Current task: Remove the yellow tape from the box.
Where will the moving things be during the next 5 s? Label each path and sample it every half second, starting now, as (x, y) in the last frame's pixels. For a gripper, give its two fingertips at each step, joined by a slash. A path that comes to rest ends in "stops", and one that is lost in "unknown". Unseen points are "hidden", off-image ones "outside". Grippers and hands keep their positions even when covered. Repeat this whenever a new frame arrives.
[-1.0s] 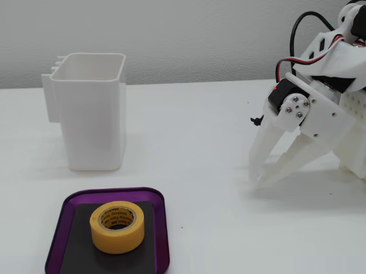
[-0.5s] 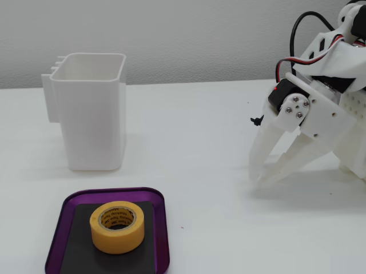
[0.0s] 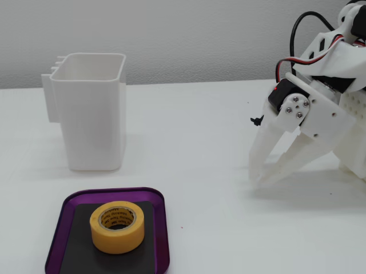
yellow tape roll: (117, 227) (117, 227) (117, 227) (117, 227) (117, 227) (118, 227) (120, 225) (114, 184) (103, 116) (167, 104) (234, 187)
white robot gripper: (253, 180)/(259, 186) (239, 144)/(252, 151) (196, 158)/(219, 160) (135, 203)/(167, 197) (112, 204)/(145, 200) (122, 215)/(152, 211) (129, 221)/(153, 221) (126, 185)/(146, 189) (116, 122)/(134, 129) (178, 112)/(194, 119) (241, 194)/(254, 197)

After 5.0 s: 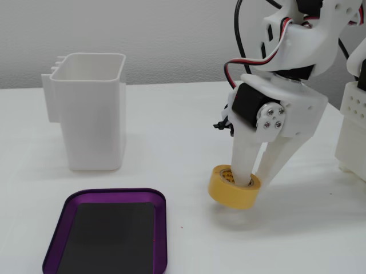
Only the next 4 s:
yellow tape roll: (234, 187) (230, 196) (226, 205) stops
white robot gripper: (241, 194)/(254, 197) (233, 153)/(251, 161) (225, 112)/(248, 125) (239, 134)/(257, 146) (257, 172)/(268, 180) (268, 194)/(274, 199) (267, 192)/(273, 197) (266, 190)/(271, 195) (265, 188)/(270, 194)

